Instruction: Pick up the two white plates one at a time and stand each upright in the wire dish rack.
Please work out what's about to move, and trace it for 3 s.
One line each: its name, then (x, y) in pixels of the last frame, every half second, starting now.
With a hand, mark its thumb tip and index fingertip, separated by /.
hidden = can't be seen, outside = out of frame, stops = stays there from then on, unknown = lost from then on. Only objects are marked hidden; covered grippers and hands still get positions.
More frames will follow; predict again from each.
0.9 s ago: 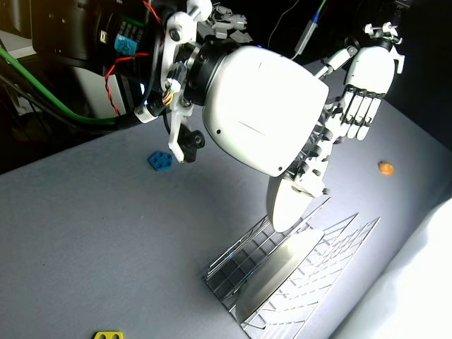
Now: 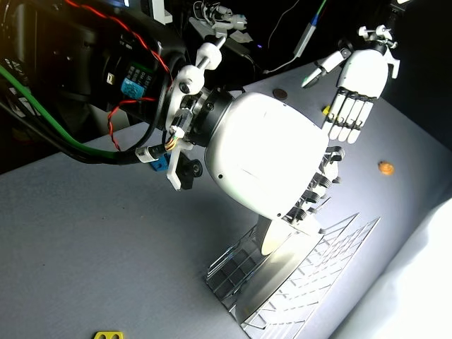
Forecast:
white plate: (278, 275) (270, 282) (262, 290) (255, 296) (252, 298) stops
left robot hand: (275, 198)/(298, 225) (275, 203)/(298, 230) (274, 208)/(298, 235) (274, 212)/(298, 240) (273, 211)/(297, 240) (274, 209)/(304, 243) (276, 203)/(324, 249)

